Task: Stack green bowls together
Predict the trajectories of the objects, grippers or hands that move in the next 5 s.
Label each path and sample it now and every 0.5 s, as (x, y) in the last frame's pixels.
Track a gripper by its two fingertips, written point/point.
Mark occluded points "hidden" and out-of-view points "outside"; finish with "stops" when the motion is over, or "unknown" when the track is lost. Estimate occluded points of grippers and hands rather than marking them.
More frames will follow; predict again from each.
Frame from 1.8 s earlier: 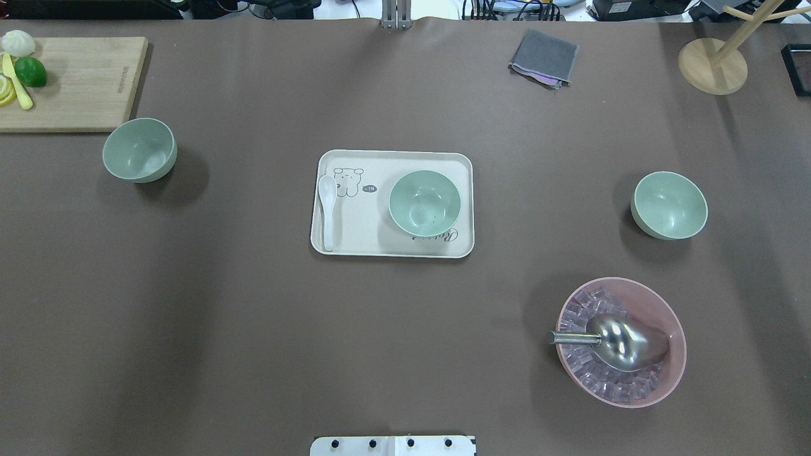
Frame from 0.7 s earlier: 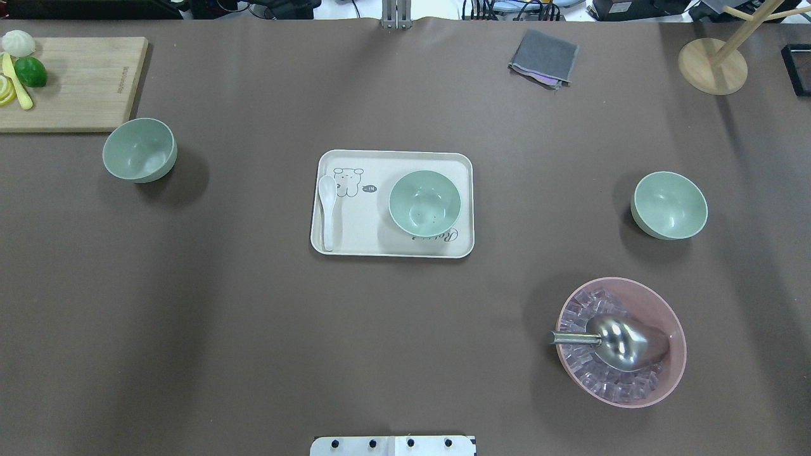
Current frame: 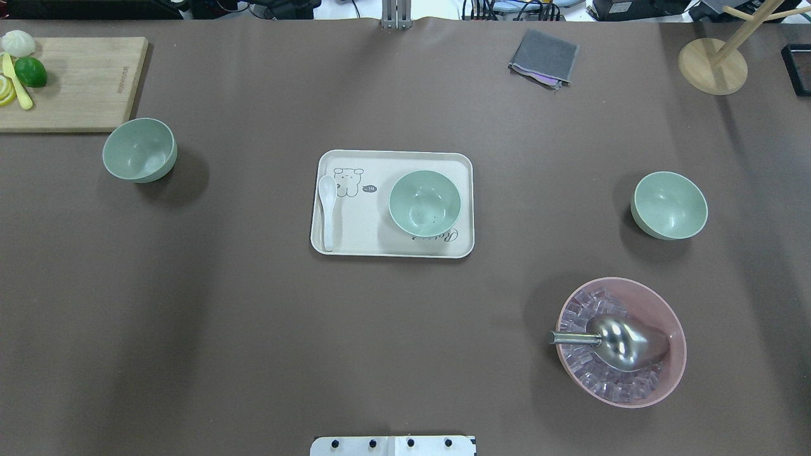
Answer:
green bowl: (139, 151) (139, 151) (139, 151) (139, 151) (139, 151) (139, 151) (139, 151) (139, 151) (139, 151) (145, 154) (163, 134)
robot's left gripper: outside outside outside outside (19, 144)/(63, 141) (54, 146)/(97, 145) (84, 157)/(125, 159) (89, 158)/(129, 161) (95, 156)/(131, 159) (115, 155)/(121, 156) (128, 136)/(130, 136)
robot's right gripper: outside outside outside (810, 195)/outside (787, 196)/outside (778, 202)/outside stops

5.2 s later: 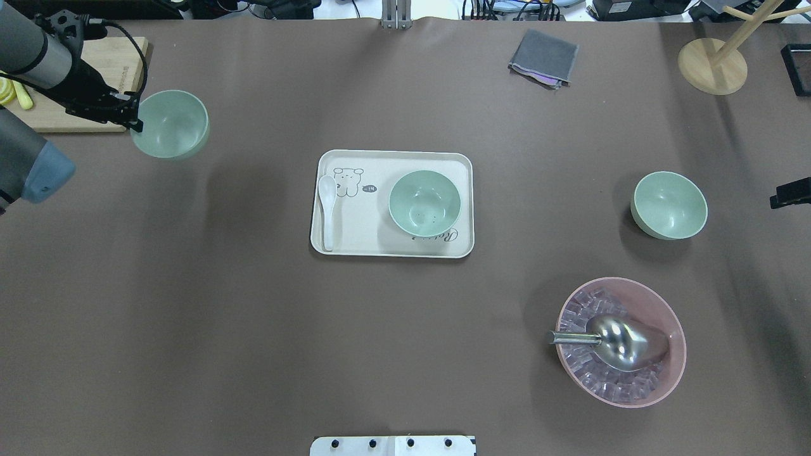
green bowl: (170, 125) (261, 138) (353, 150) (408, 170) (423, 182) (424, 191) (425, 194) stops
robot's left gripper: (138, 128)/(140, 128) (204, 132)/(206, 131) (318, 167)/(320, 166) (380, 192)/(383, 190) (387, 200)/(389, 199) (389, 208)/(391, 207) (390, 211)/(392, 210) (393, 211)/(395, 210) stops

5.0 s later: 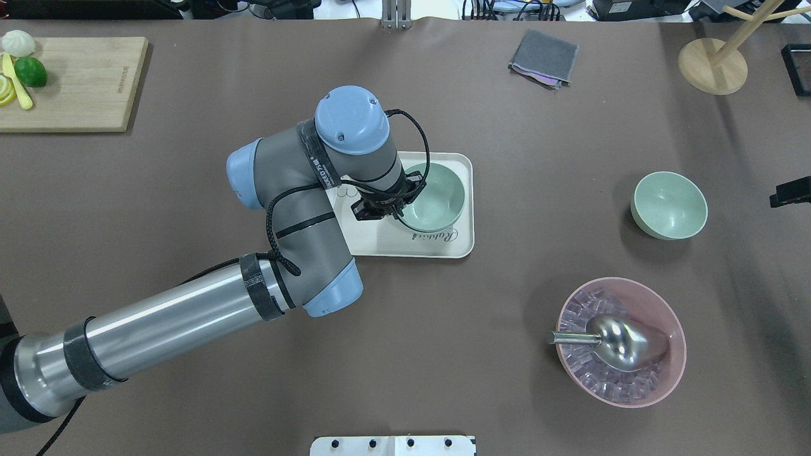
robot's left gripper: (396, 214)/(398, 213) (397, 213)/(399, 212) (394, 214)/(405, 209) (378, 215)/(421, 193) (310, 211)/(358, 193) (169, 180)/(222, 175) (15, 153)/(67, 160) outside/(41, 161) outside/(40, 162) outside/(41, 161) outside/(36, 156)
robot's right gripper: (776, 201)/outside (776, 201)/outside (775, 201)/outside (775, 201)/outside (775, 201)/outside (769, 204)/outside (721, 197)/(770, 200) (686, 196)/(725, 198) (693, 203)/(711, 204) (702, 208)/(709, 208) (699, 205)/(701, 205)

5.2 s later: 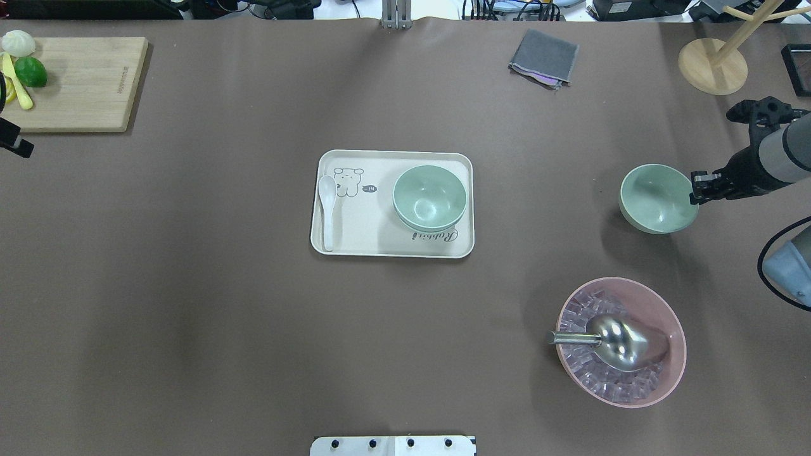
green bowl: (659, 199) (625, 158) (562, 137) (496, 161) (456, 173) (436, 180) (431, 183) (426, 185) stops
robot's left gripper: outside/(24, 151) outside outside outside stops
robot's right gripper: (694, 199)/(696, 199) (664, 164)/(666, 164) (607, 143)/(609, 144) (535, 169)/(537, 170) (485, 186)/(487, 187) (473, 193)/(475, 194) (468, 199)/(471, 200) (459, 198)/(461, 200) stops

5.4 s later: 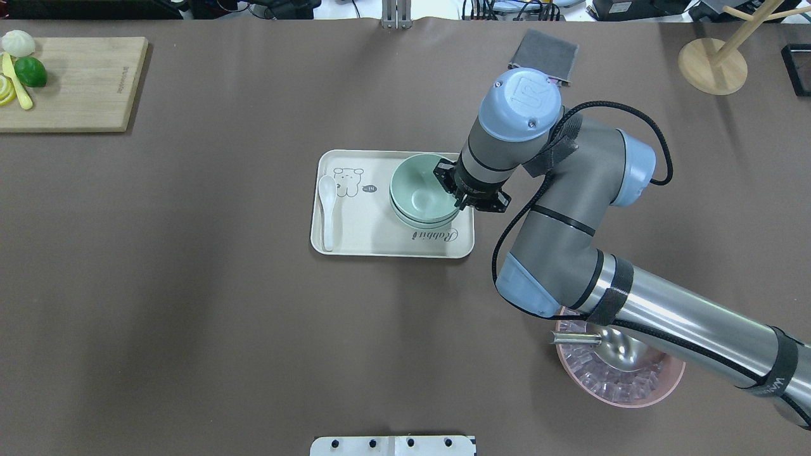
robot's right gripper: (462, 202)/(464, 203) (460, 205)/(462, 206) (460, 203)/(462, 204) (458, 192)/(473, 199) (447, 176)/(492, 194) (514, 148)/(562, 161) (661, 150)/(714, 151) outside outside outside outside

